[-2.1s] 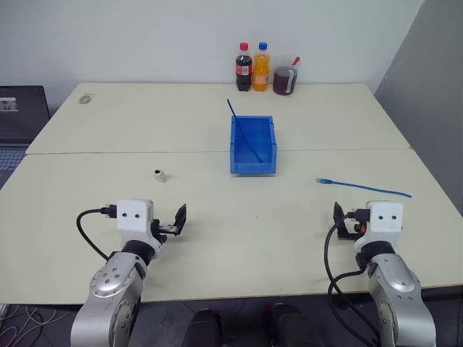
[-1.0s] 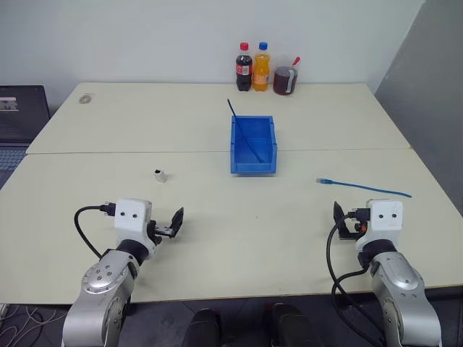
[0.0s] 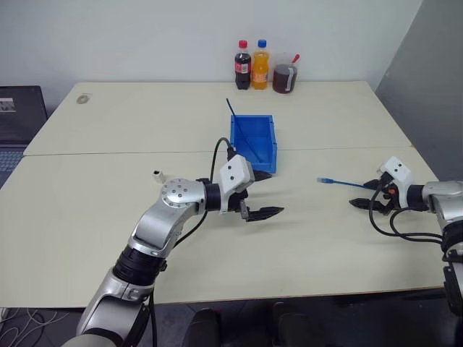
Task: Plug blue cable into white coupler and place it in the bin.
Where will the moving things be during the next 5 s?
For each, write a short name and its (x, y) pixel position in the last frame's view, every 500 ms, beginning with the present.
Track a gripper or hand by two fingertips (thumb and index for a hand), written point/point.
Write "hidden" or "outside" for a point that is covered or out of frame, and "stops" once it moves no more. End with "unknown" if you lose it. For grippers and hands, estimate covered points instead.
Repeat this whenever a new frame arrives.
blue ethernet cable: (363, 187) (361, 186) (360, 186) (360, 190) (352, 200) (305, 233) (289, 244) (291, 251) (292, 247) (291, 247) (288, 220)
white coupler: (160, 176) (157, 177) (156, 178) (156, 178) (156, 178) (159, 177) (151, 180) (148, 181) (152, 179) stops
left gripper: (273, 176)/(284, 209) (276, 177)/(288, 210) (274, 177)/(287, 210) (265, 178)/(280, 209) (253, 187)/(269, 219) (196, 238)/(216, 273) (193, 252)/(215, 287) (211, 226)/(224, 262) (210, 247)/(217, 288) (208, 248)/(219, 289) (206, 249)/(217, 290)
right gripper: (349, 202)/(363, 185) (341, 194)/(356, 178) (323, 191)/(333, 177) (326, 186)/(329, 182) (317, 194)/(319, 190) (270, 234)/(272, 230) (261, 245)/(261, 237) (281, 241)/(281, 229) (262, 256)/(259, 236) (260, 254)/(258, 247) (259, 225)/(258, 222)

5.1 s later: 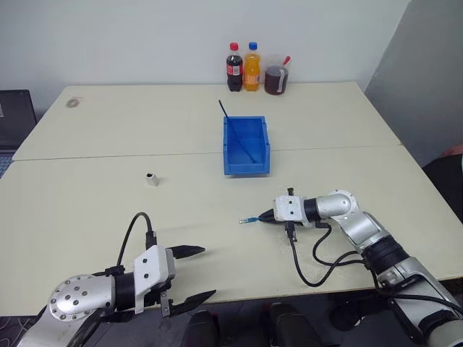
left gripper: (205, 249)/(216, 291) (206, 247)/(217, 288) (207, 244)/(218, 286) (206, 245)/(218, 286) (205, 247)/(218, 288) (205, 247)/(218, 287) (201, 236)/(213, 275) (216, 228)/(224, 259) (232, 220)/(234, 242) (244, 215)/(244, 228) (247, 215)/(247, 221)
right gripper: (258, 219)/(258, 217) (253, 226)/(255, 213) (250, 239)/(255, 211) (245, 219)/(253, 196) (243, 209)/(254, 189) (243, 211)/(253, 190) (250, 210)/(258, 188) (262, 218)/(274, 195) (275, 225)/(289, 203) (285, 232)/(301, 210) (284, 236)/(298, 215)

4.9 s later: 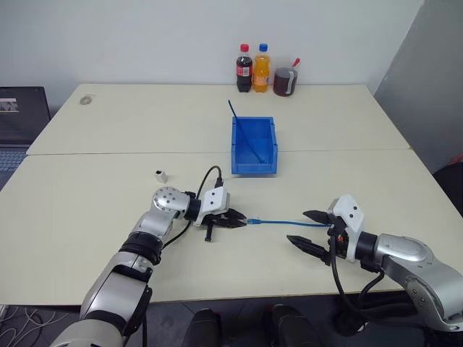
blue ethernet cable: (292, 223) (310, 176) (304, 192) (304, 189) (306, 189) (309, 188) (313, 184) (312, 181) (318, 184) (312, 174) (306, 164)
white coupler: (161, 176) (151, 179) (153, 179) (153, 179) (153, 179) (153, 179) (154, 178) (157, 176) (158, 176) (192, 191) (225, 205)
left gripper: (247, 218)/(247, 224) (246, 203)/(249, 207) (247, 218)/(250, 220) (248, 216)/(251, 219) (247, 214)/(251, 219) (232, 211)/(240, 220) (164, 199)/(193, 211) (130, 190)/(165, 193) (153, 169)/(176, 176) (193, 186)/(208, 194) (234, 203)/(239, 212)
right gripper: (287, 236)/(302, 213) (273, 236)/(282, 224) (258, 224)/(260, 213) (254, 212)/(255, 207) (256, 211)/(257, 208) (258, 209)/(258, 206) (260, 199)/(261, 196) (259, 195)/(260, 192) (264, 197)/(265, 194) (258, 194)/(259, 191) (252, 192)/(253, 188)
human hand: outside (443, 156)/(435, 160) (448, 156)/(439, 160) (448, 161)/(440, 165) (449, 166)/(443, 171) (451, 169)/(447, 175) (452, 170)/(448, 175) (459, 174)/(456, 180) outside outside (443, 166)/(438, 173)

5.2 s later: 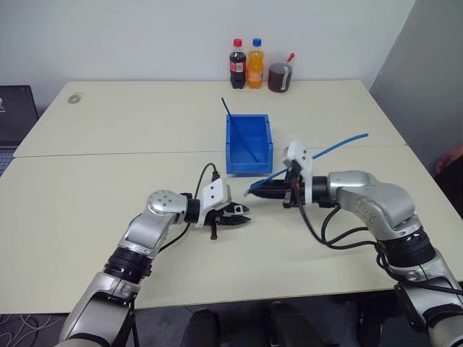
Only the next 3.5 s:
blue ethernet cable: (304, 160) (291, 177) (286, 177) (277, 173) (272, 173) (288, 149) (293, 118) (277, 108)
white coupler: (239, 210) (239, 218) (239, 218) (239, 218) (239, 218) (243, 189) (248, 158) (250, 158)
left gripper: (250, 210)/(251, 219) (250, 218)/(251, 228) (250, 218)/(252, 228) (249, 218)/(251, 227) (249, 218)/(250, 227) (234, 192)/(244, 210) (212, 161)/(235, 186) (202, 154)/(231, 174)
right gripper: (250, 191)/(250, 187) (244, 210)/(245, 205) (242, 213)/(243, 208) (239, 215)/(240, 209) (237, 217)/(237, 211) (245, 185)/(246, 180) (250, 145)/(254, 142) (246, 132)/(253, 129)
human hand: (443, 166)/(438, 173) (431, 160)/(422, 161) (435, 165)/(429, 170) (438, 169)/(432, 176) (437, 171)/(431, 177) (431, 167)/(425, 172) (429, 164)/(422, 168) (432, 166)/(426, 168)

